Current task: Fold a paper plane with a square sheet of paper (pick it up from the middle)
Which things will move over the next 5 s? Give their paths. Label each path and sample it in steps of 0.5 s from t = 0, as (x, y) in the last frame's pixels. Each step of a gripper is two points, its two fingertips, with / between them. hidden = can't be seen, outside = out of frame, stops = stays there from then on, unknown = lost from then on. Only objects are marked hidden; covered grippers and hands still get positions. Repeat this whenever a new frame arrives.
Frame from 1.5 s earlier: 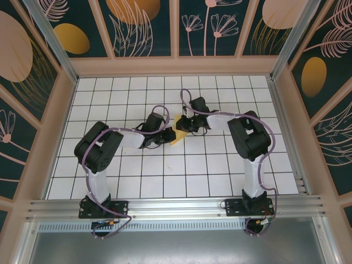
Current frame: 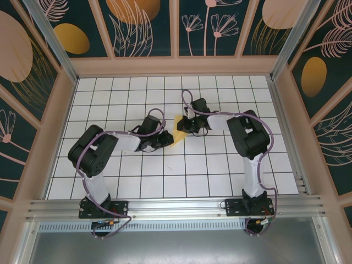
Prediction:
robot's left gripper: (172, 141)/(173, 141) (173, 138)/(175, 138) (173, 142)/(174, 141) (172, 143)/(173, 143) (171, 143)/(172, 143) (177, 135)/(178, 134) (175, 140)/(176, 139) (173, 145)/(174, 144) (171, 142)/(173, 142) (176, 138)/(177, 138) (173, 143)/(173, 143)

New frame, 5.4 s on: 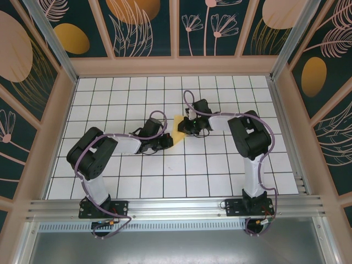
yellow folded paper: (180, 128) (180, 128) (180, 128) (182, 125) (188, 118) (189, 116) (187, 114) (181, 109) (176, 105) (175, 106) (172, 106)
robot's left gripper: (172, 143)/(172, 143) (172, 143)/(172, 143) (172, 143)/(172, 143) (172, 144)/(172, 144) (171, 140)/(175, 139) (165, 123)/(173, 120) (161, 124)/(171, 118) (162, 123)/(172, 116) (169, 116)/(173, 111) (169, 114)/(171, 112) (169, 114)/(169, 114)
robot's right gripper: (178, 130)/(178, 131) (175, 135)/(175, 135) (176, 136)/(176, 136) (185, 120)/(185, 121) (194, 112)/(198, 114) (189, 112)/(195, 116) (188, 113)/(190, 114) (183, 106)/(183, 106) (175, 102)/(175, 102) (175, 103)/(175, 103) (181, 102)/(185, 104)

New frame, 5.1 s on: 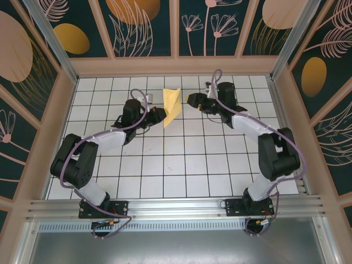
yellow folded paper: (172, 106) hidden (159, 112) (162, 114) (163, 114) (163, 115) (165, 117) (172, 122) (179, 124) stops
robot's left gripper: (167, 112)/(167, 112) (154, 111)/(155, 111) (157, 117)/(158, 118) (159, 114)/(173, 118) (132, 112)/(148, 108) (123, 126)/(136, 117) (125, 125)/(139, 116) (129, 125)/(142, 117) (131, 124)/(143, 116) (134, 123)/(146, 114) (141, 125)/(152, 118)
robot's right gripper: (186, 100)/(192, 103) (208, 110)/(218, 115) (218, 110)/(227, 116) (217, 112)/(226, 118) (172, 108)/(179, 111) (152, 113)/(157, 115) (157, 119)/(163, 120) (167, 131)/(172, 129) (173, 122)/(180, 120) (174, 127)/(180, 128) (179, 129)/(185, 130)

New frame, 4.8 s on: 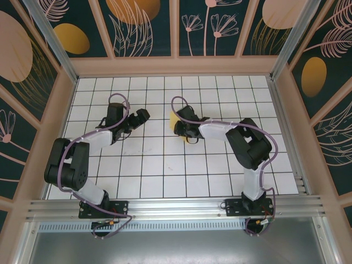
robot's left gripper: (137, 123)/(148, 115) (153, 129)/(162, 122) (168, 126)/(174, 121) (172, 127)/(177, 123) (175, 128)/(179, 125) (178, 124)/(178, 124) (175, 124)/(175, 124) (173, 126)/(173, 126) (173, 126)/(173, 126) (173, 125)/(173, 125) (162, 121)/(168, 115)
robot's right gripper: (178, 129)/(184, 130) (183, 128)/(188, 130) (185, 128)/(190, 130) (186, 128)/(191, 130) (186, 128)/(191, 131) (187, 128)/(192, 130) (184, 124)/(191, 121) (180, 137)/(186, 131) (179, 134)/(185, 130) (180, 131)/(182, 130) (181, 129)/(181, 129)

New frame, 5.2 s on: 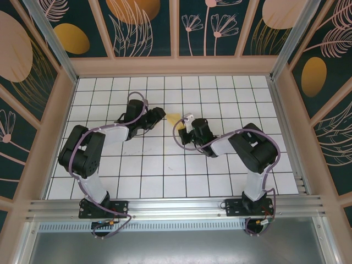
yellow folded paper: (177, 124) (176, 125) (180, 128) (180, 131) (180, 131) (179, 131) (178, 130) stops
robot's left gripper: (159, 119)/(165, 114) (166, 122)/(169, 119) (171, 123)/(174, 120) (174, 124)/(177, 121) (175, 125)/(178, 123) (175, 126)/(179, 124) (173, 126)/(176, 124) (172, 127)/(176, 125) (173, 126)/(176, 124) stops

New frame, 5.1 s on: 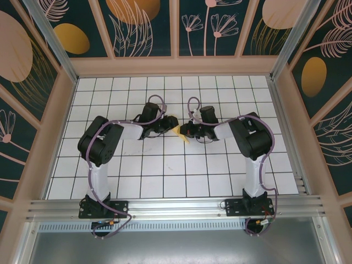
robot's right gripper: (179, 132)/(179, 132) (179, 132)/(179, 132) (178, 131)/(179, 132) (181, 134)/(182, 134) (182, 136)/(183, 136) (184, 138)/(185, 138) (186, 138)/(186, 138) (188, 131)/(189, 132) (177, 133)/(177, 133) (180, 134)/(181, 134) (181, 136)/(181, 136)

